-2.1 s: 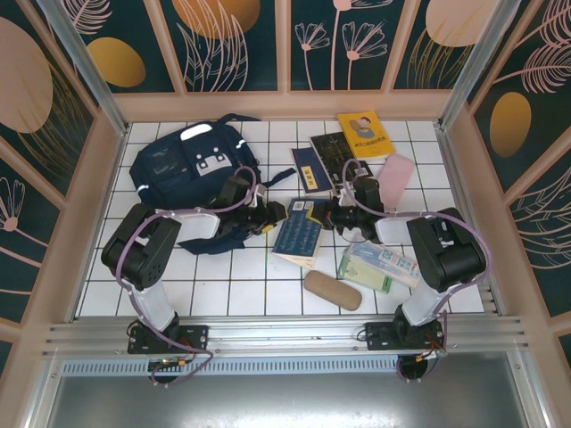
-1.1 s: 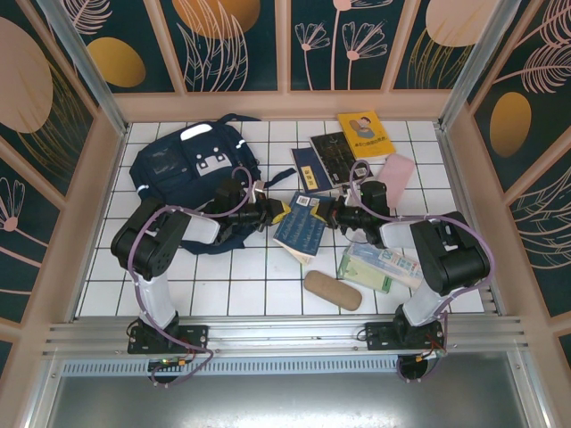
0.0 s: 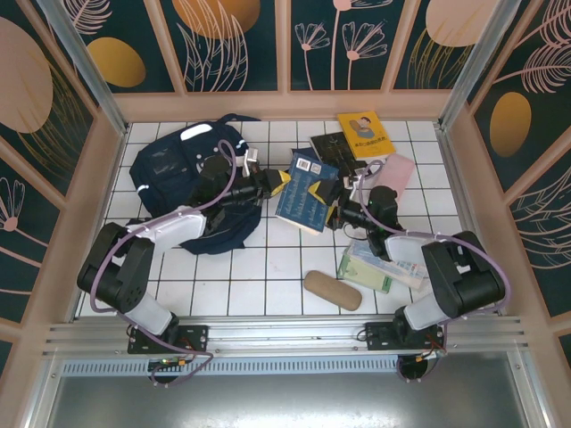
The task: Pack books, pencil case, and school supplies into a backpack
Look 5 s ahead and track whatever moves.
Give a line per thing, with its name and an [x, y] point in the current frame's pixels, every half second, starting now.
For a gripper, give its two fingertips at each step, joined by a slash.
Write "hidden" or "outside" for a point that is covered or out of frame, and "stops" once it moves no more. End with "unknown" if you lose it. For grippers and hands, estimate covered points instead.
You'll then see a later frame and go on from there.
navy backpack: [197, 185] [197, 185] [197, 185] [197, 185] [198, 180] [209, 174] [230, 178] [240, 183] [243, 184] stops
blue paperback book: [307, 193] [307, 186] [315, 188] [321, 197] [320, 204] [321, 206] [328, 207] [331, 207] [328, 206] [325, 200] [325, 200]
thin navy notebook with yellow label: [316, 169] [316, 169] [316, 169] [316, 169] [316, 169] [316, 169] [320, 169] [323, 169] [326, 169] stops
left gripper: [291, 177]/[285, 183] [289, 175]/[285, 180] [276, 164]/[269, 173] [227, 220]/[214, 223] [232, 218]/[223, 220] [254, 201]/[249, 204] [281, 169]/[278, 173] [284, 161]/[280, 167] [271, 174]/[267, 180] [281, 175]/[270, 185] [286, 180]/[268, 191]
right gripper: [309, 189]/[326, 221] [315, 188]/[320, 196] [319, 191]/[323, 196] [326, 200]/[328, 204] [325, 207]/[327, 211] [326, 210]/[328, 214] [333, 211]/[336, 215] [336, 210]/[339, 214] [334, 209]/[336, 212] [330, 202]/[333, 205] [330, 202]/[333, 205]

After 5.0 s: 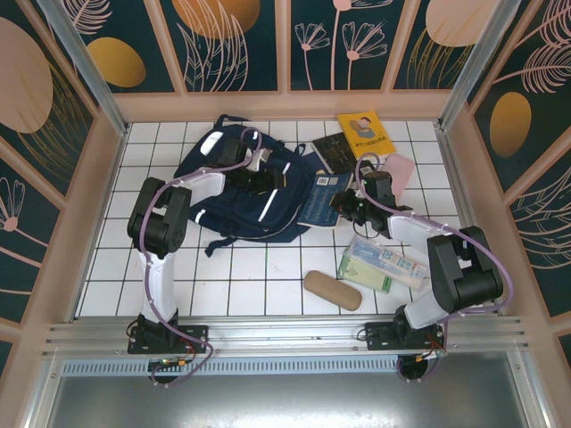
navy backpack: [245, 185] [245, 185] [245, 185] [246, 185] [245, 183] [249, 183] [251, 183] [254, 183] [254, 184] [246, 190] [234, 196]
blue paperback book: [325, 200] [324, 201] [324, 201] [337, 197] [332, 192] [293, 185] hidden hidden hidden hidden hidden
left gripper: [286, 180]/[268, 191] [291, 185]/[269, 197] [289, 189]/[282, 194] [279, 178]/[276, 182] [263, 150]/[260, 153] [252, 143]/[250, 146] [252, 141]/[249, 145] [251, 140]/[249, 144] [250, 141]/[247, 144] [245, 150]/[242, 153] [239, 160]/[236, 164]
right gripper: [330, 202]/[333, 205] [330, 203]/[333, 207] [330, 203]/[333, 207] [340, 199]/[343, 202] [335, 194]/[337, 198] [300, 184]/[302, 187] [283, 181]/[286, 186] [267, 179]/[270, 185] [255, 175]/[259, 183] [264, 168]/[266, 181] [286, 151]/[289, 166]

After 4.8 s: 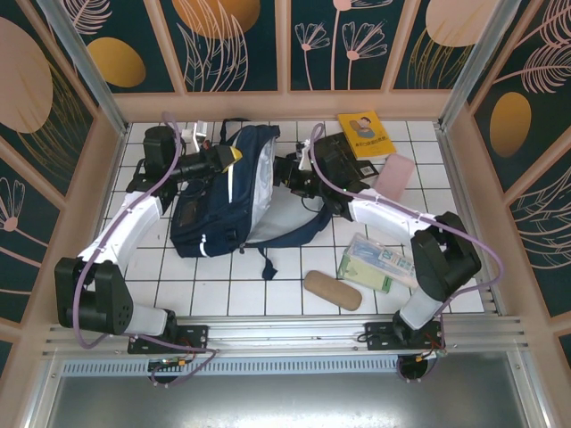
navy backpack: [241, 193] [224, 200] [216, 205] [214, 207] stops
yellow book: [366, 135] [366, 135] [366, 135] [366, 135] [362, 134] [351, 133] [337, 133] [328, 135] [322, 133] [318, 132] [316, 132]
left gripper: [242, 155]/[239, 159] [235, 168]/[232, 171] [232, 179]/[230, 182] [235, 184]/[232, 187] [238, 185]/[235, 188] [238, 185]/[236, 188] [238, 185]/[236, 188] [238, 185]/[235, 188] [234, 183]/[231, 185] stops
right gripper: [269, 163]/[271, 180] [310, 133]/[316, 146] [349, 113]/[356, 124] [373, 116]/[383, 129] [372, 123]/[383, 137] [362, 128]/[373, 141] [355, 133]/[365, 146] [350, 136]/[360, 149] [336, 138]/[347, 156] [330, 129]/[343, 152] [326, 127]/[340, 151]

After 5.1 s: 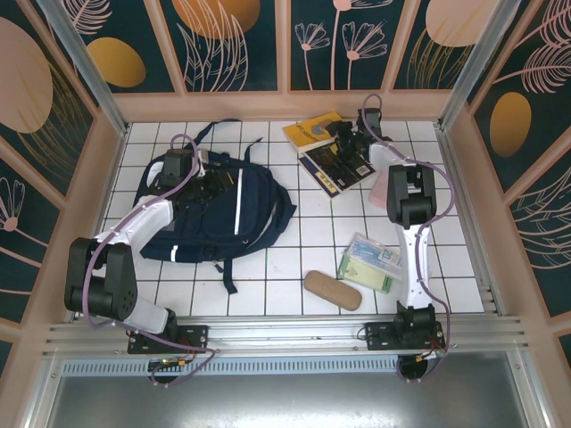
yellow book: [316, 132] [312, 129] [308, 124] [305, 114] [302, 104] [296, 123] [289, 149] [282, 175] [281, 175] [280, 169] [280, 168]
left gripper: [233, 182]/[230, 185] [233, 182]/[230, 185] [232, 178]/[228, 183] [229, 169]/[222, 178] [225, 160]/[216, 173] [236, 161]/[226, 173] [250, 164]/[241, 174] [264, 167]/[255, 175] [265, 163]/[258, 170] [264, 157]/[259, 163] [263, 157]/[259, 162]
right gripper: [326, 128]/[339, 151] [322, 123]/[332, 143] [320, 117]/[326, 133] [319, 108]/[324, 119] [318, 100]/[322, 105] [313, 117]/[316, 122] [306, 141]/[310, 146] [300, 165]/[304, 170] [298, 170]/[306, 182] [297, 170]/[310, 192] [296, 168]/[306, 185]

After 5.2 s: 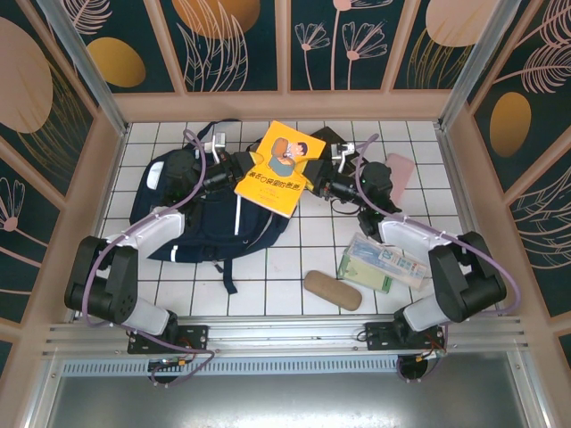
navy backpack: [214, 210] [214, 210] [214, 210] [216, 209] [220, 207] [227, 203] [237, 207] [246, 207] [248, 205] [246, 203] [241, 200]
yellow book: [280, 169] [292, 180] [336, 186] [337, 195] [334, 195] [327, 189] [294, 202] hidden hidden hidden hidden
left gripper: [263, 158]/[259, 163] [262, 158]/[243, 180] [255, 184]/[237, 196] [254, 196]/[240, 204] [251, 191]/[247, 195] [248, 172]/[245, 176] [248, 175]/[245, 179] [249, 172]/[246, 175] [248, 168]/[245, 171] [244, 165]/[242, 169] [239, 163]/[237, 167]
right gripper: [295, 167]/[302, 177] [302, 177]/[306, 181] [342, 185]/[345, 189] [345, 193]/[347, 197] [342, 193]/[344, 196] [337, 186]/[340, 190] [306, 194]/[309, 198] [277, 190]/[279, 194] [260, 183]/[263, 190] [255, 177]/[259, 189] [251, 171]/[256, 187]

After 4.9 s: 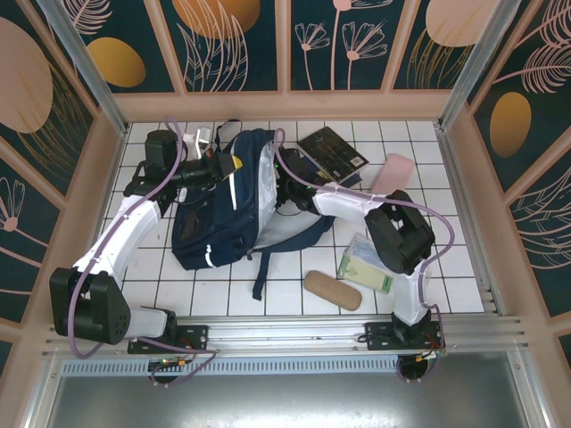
navy backpack: [244, 201] [225, 198] [206, 200] [196, 205] [196, 207] [196, 207] [196, 207] stops
black book: [333, 155] [333, 155] [333, 155] [332, 155] [329, 157] [315, 163] [306, 166] [300, 167] [299, 164] [298, 165] [300, 171]
thin navy notebook with yellow label: [329, 172] [329, 172] [329, 172] [329, 172] [328, 173] [323, 176] [313, 180] [309, 182] stops
left gripper: [242, 163]/[239, 167] [231, 162]/[228, 166] [225, 162]/[222, 167] [237, 153]/[233, 160] [270, 134]/[265, 145] [293, 151]/[287, 163] [292, 154]/[285, 165] [289, 156]/[283, 166] [287, 156]/[280, 166] [277, 158]/[269, 170] [255, 162]/[242, 179]
right gripper: [252, 173]/[256, 188] [279, 152]/[285, 167] [327, 126]/[334, 136] [333, 126]/[341, 135] [333, 138]/[340, 148] [330, 147]/[339, 162] [324, 152]/[333, 169] [320, 152]/[326, 173] [317, 151]/[324, 173] [318, 154]/[322, 171] [320, 163]/[323, 174]

